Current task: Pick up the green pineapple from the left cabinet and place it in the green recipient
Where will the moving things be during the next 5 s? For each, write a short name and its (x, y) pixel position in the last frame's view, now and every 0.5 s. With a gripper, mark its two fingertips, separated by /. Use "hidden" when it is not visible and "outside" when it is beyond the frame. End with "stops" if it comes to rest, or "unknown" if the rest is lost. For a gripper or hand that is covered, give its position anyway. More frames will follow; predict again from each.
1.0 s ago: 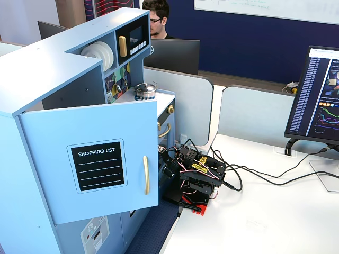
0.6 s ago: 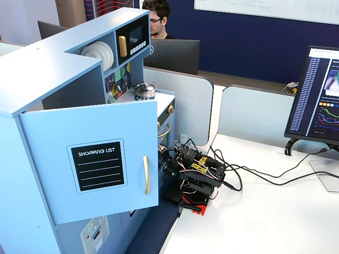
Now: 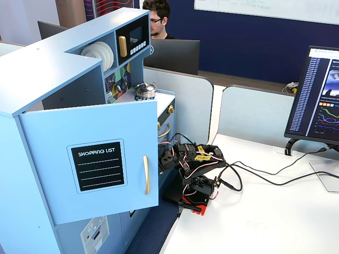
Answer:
green toy pineapple: hidden hidden hidden hidden hidden hidden hidden hidden hidden (125, 105) (111, 98)
black robot gripper: (134, 176)/(133, 173) (124, 168)/(124, 164) (112, 167)/(112, 157) (101, 166)/(103, 154) (95, 165)/(97, 154) (91, 164)/(93, 156) (90, 163)/(92, 156) (104, 149)/(106, 142) (124, 130)/(126, 123) (123, 109)/(127, 103) (109, 103)/(113, 97)

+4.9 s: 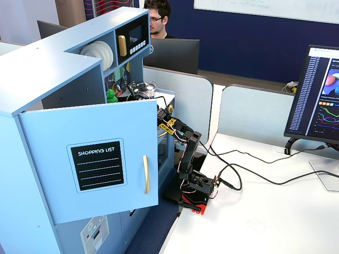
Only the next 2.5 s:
black robot gripper: (110, 102)/(114, 97) (107, 106)/(111, 98) (124, 116)/(128, 107) (139, 168)/(140, 164) (145, 178)/(145, 176) (145, 179)/(145, 176)

